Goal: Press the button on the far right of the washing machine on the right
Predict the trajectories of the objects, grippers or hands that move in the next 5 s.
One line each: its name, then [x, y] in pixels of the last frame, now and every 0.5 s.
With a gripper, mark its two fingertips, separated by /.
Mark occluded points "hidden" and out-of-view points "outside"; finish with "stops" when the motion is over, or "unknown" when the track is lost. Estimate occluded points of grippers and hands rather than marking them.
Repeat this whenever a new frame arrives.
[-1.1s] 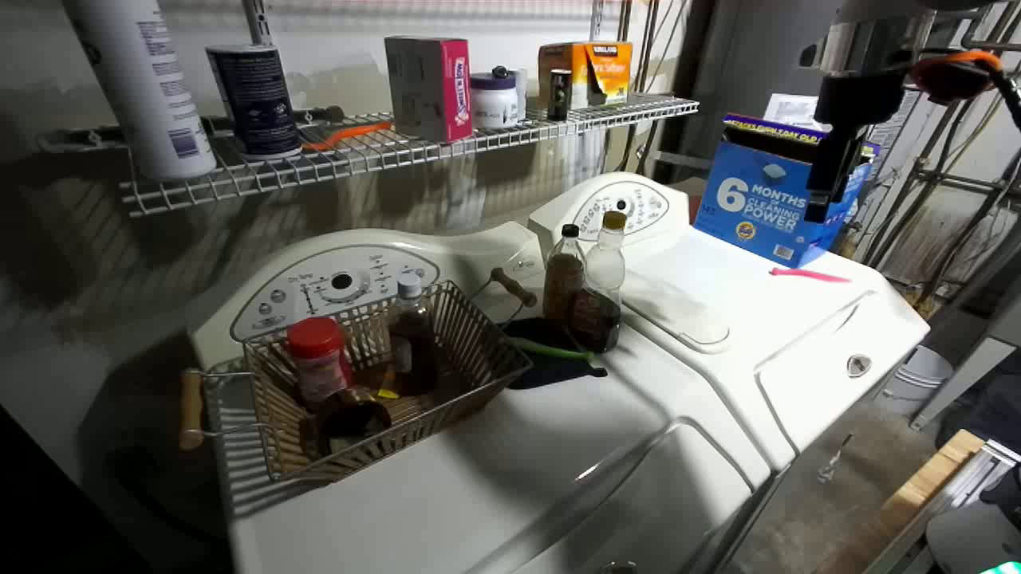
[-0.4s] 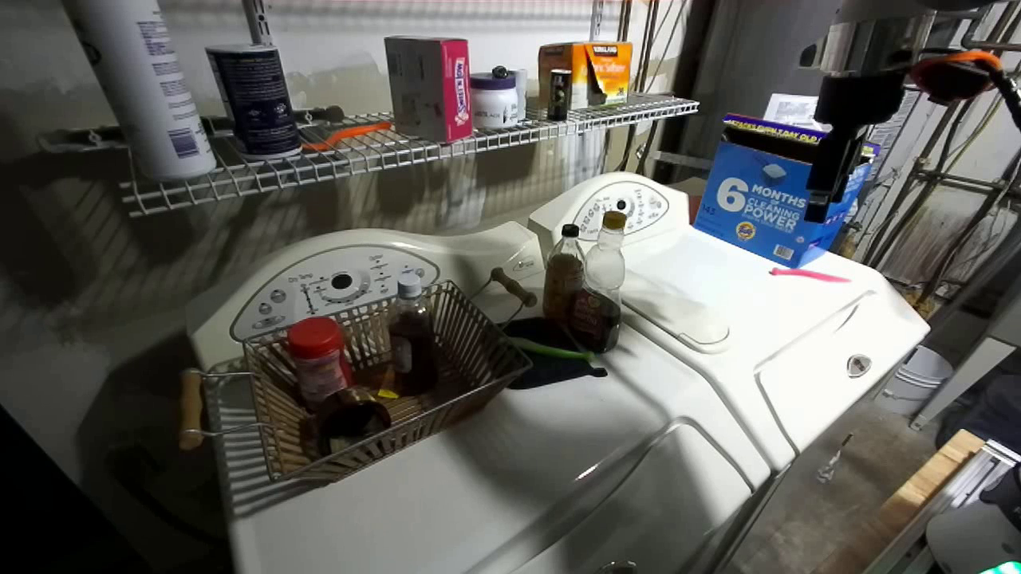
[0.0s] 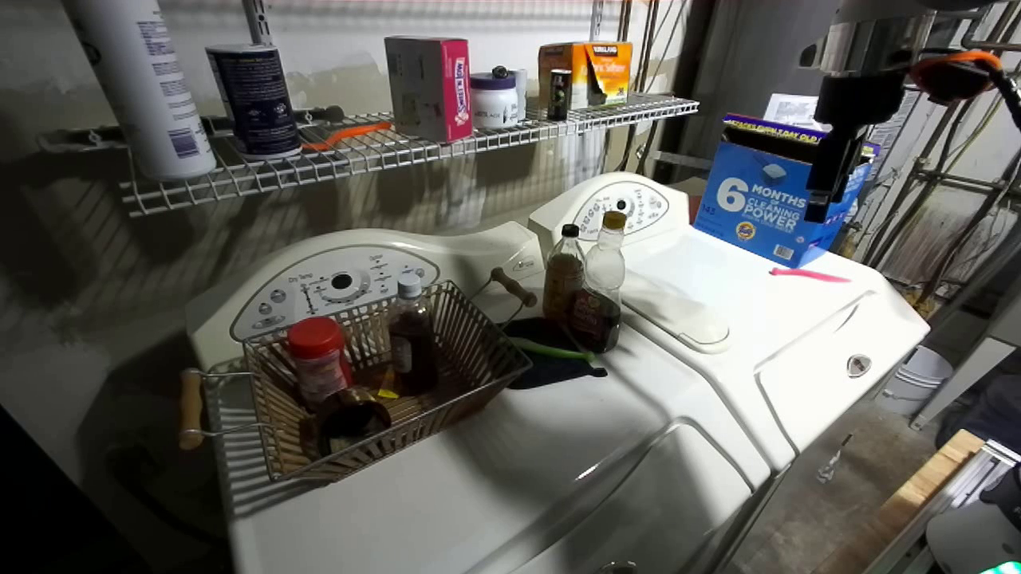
gripper: [831, 200]/[814, 218] [819, 199]/[801, 217] [779, 206]/[760, 228] [750, 189]/[733, 214] [720, 185]/[709, 201] [694, 194]/[693, 196] [690, 197]/[689, 198] [689, 197]/[689, 197] [683, 200]/[683, 200] [675, 205]/[675, 206] [669, 202]/[669, 202]

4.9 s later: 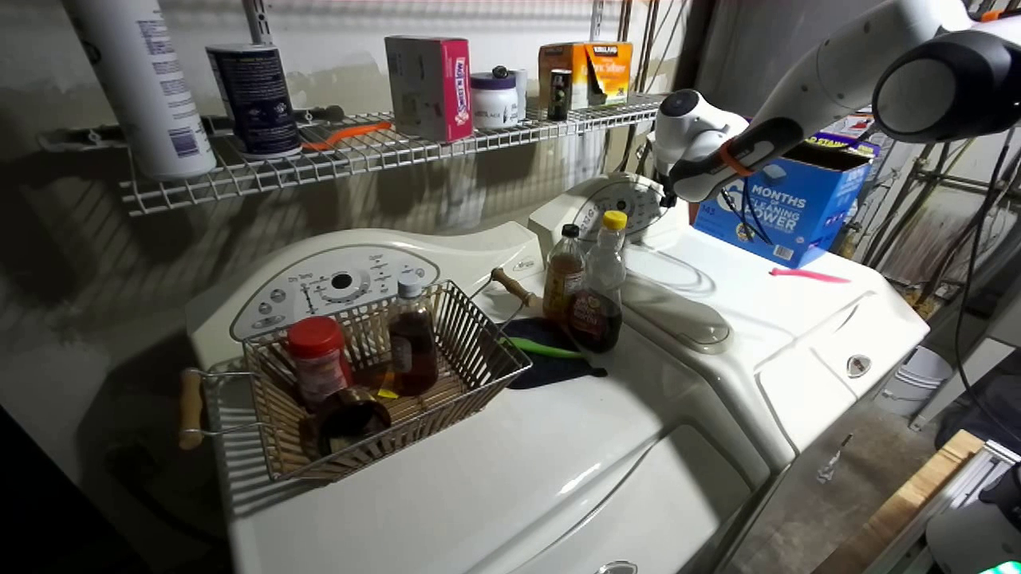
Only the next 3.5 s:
gripper: [671, 203]/[671, 203] [665, 202]/[664, 202] [662, 203]/[662, 204] [662, 204]/[662, 204] [665, 206]/[665, 208] [679, 200]/[673, 214] [712, 167]/[693, 181] [731, 129]/[709, 140]

